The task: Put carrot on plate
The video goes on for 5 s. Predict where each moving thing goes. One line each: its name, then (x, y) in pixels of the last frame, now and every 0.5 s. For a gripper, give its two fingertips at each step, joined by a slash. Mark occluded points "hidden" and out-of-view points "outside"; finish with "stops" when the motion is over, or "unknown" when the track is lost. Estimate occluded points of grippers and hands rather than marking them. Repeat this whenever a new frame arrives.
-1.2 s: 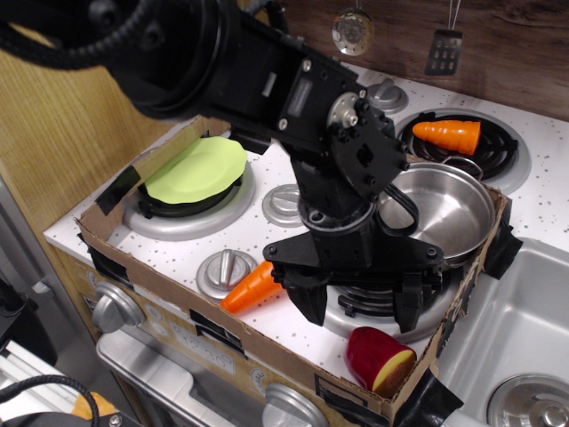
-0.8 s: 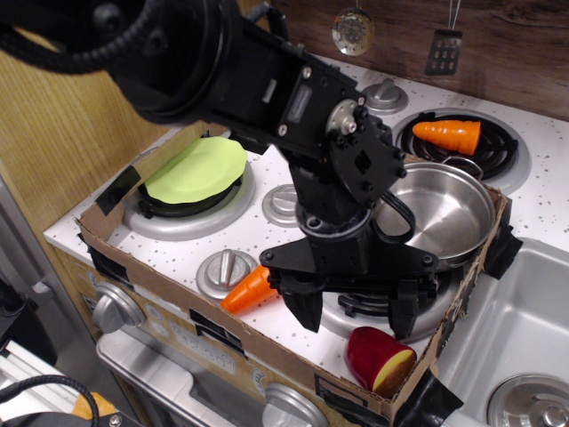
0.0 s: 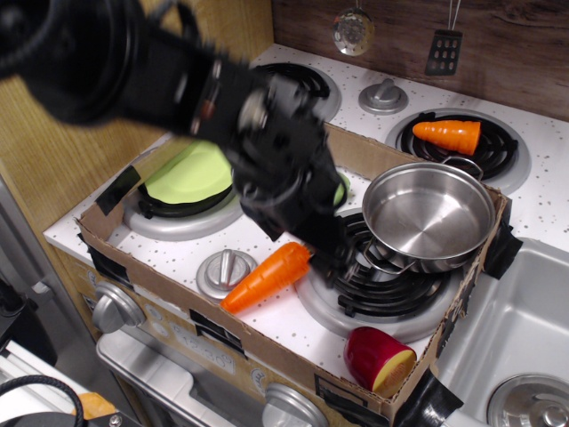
orange carrot with green stem: (277, 268) (277, 268) (277, 268) (276, 255) (273, 234) (249, 185) (204, 168) (193, 156) (197, 151) (197, 150) (188, 149)
black robot gripper: (274, 238)/(333, 281) (266, 254)/(305, 301) (267, 263)/(297, 300) (272, 253)/(294, 279) (272, 229)/(292, 252) (247, 181)/(264, 205) (206, 164)/(217, 189) (194, 154)/(202, 181) (191, 158)/(202, 184) (180, 161)/(198, 186) (172, 114)/(193, 153)

